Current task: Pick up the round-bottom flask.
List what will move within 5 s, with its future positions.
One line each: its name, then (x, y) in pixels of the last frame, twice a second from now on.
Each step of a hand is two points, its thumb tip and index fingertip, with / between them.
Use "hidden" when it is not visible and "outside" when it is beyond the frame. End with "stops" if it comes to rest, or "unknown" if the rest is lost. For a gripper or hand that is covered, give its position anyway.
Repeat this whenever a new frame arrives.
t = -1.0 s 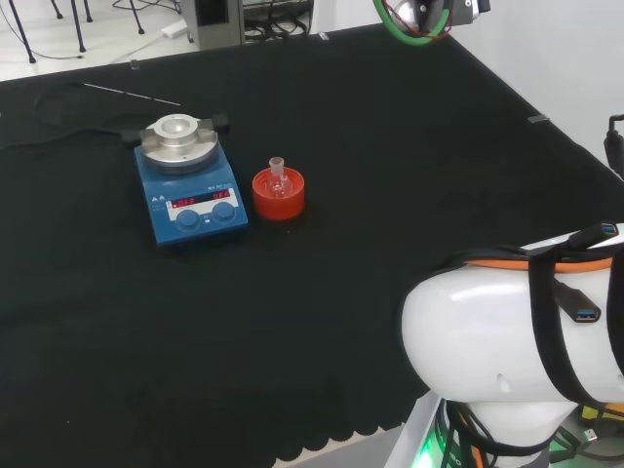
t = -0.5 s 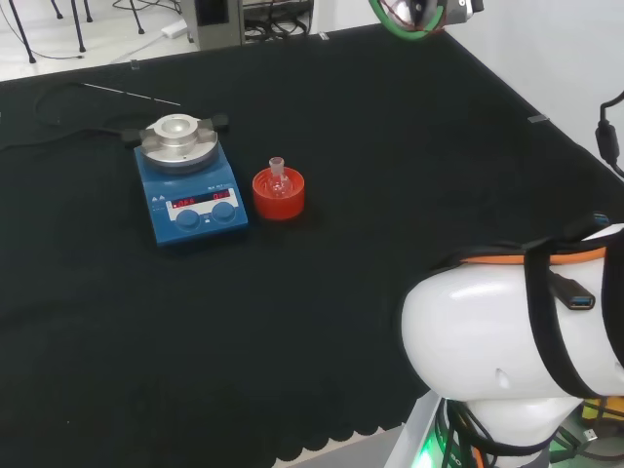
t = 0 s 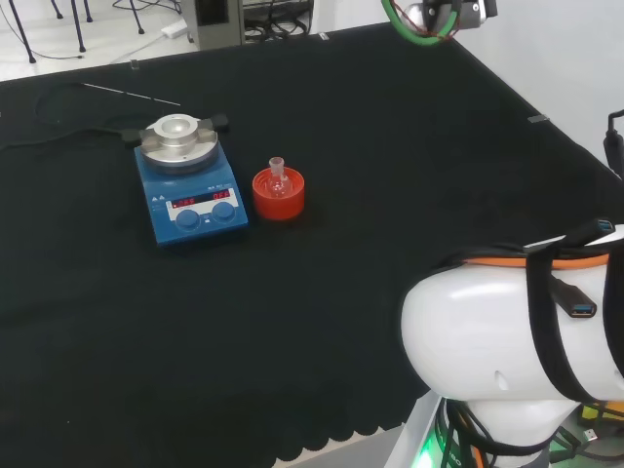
robot hand: outside (328, 15)/(340, 0) (311, 62)/(322, 13) (295, 100)/(306, 53) (288, 103)/(306, 59) (281, 117)/(297, 76) (266, 150)/(280, 112) (270, 163)/(284, 129) (271, 172)/(285, 140) (268, 178)/(281, 146) (266, 179)/(280, 148)

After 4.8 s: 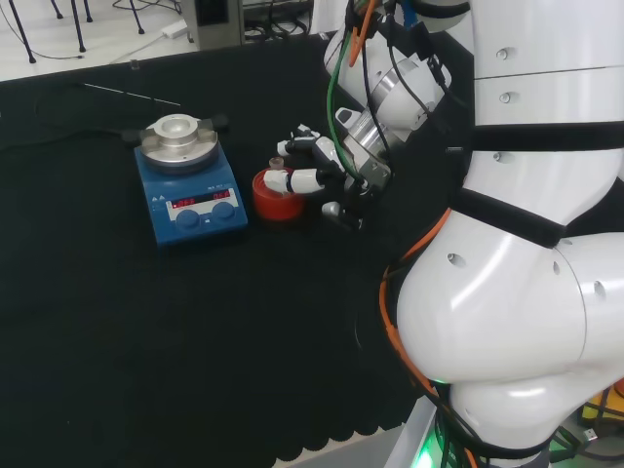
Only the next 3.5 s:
robot hand: (267, 179)/(281, 148) (265, 178)/(278, 148) (262, 177)/(275, 149) (261, 175)/(273, 153) (264, 175)/(274, 159) (267, 175)/(274, 162) (266, 170)/(272, 158) (265, 164)/(271, 152)

